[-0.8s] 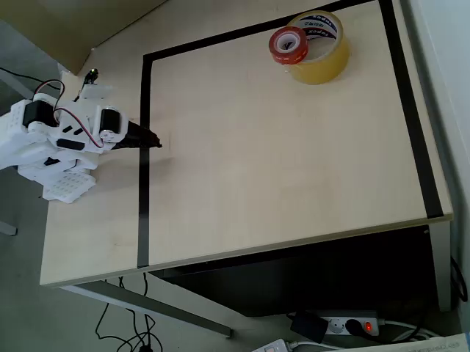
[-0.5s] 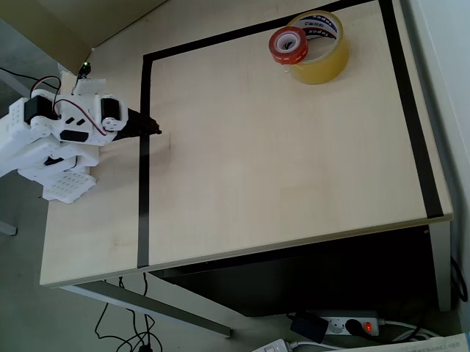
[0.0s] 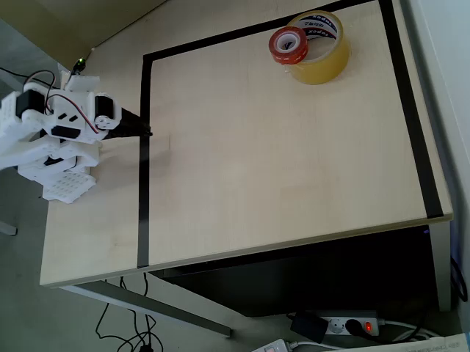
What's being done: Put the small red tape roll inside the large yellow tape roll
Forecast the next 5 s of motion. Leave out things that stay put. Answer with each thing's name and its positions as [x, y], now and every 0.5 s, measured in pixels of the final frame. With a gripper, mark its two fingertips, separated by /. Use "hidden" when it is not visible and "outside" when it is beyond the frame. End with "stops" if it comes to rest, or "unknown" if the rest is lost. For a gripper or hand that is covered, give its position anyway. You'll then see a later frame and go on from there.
small red tape roll: [288, 45] [288, 45] [288, 45] [288, 45] [288, 45] [288, 45] [297, 46] [310, 48] [320, 49] stops
gripper: [151, 129]/[151, 129] [157, 118]/[157, 118] [196, 102]/[196, 102] [227, 93]/[227, 93] [244, 77]/[244, 77] [260, 65]/[260, 65] [273, 62]/[273, 62] [296, 61]/[296, 61] [282, 59]/[283, 59] [207, 73]/[207, 73] [148, 115]/[148, 115]

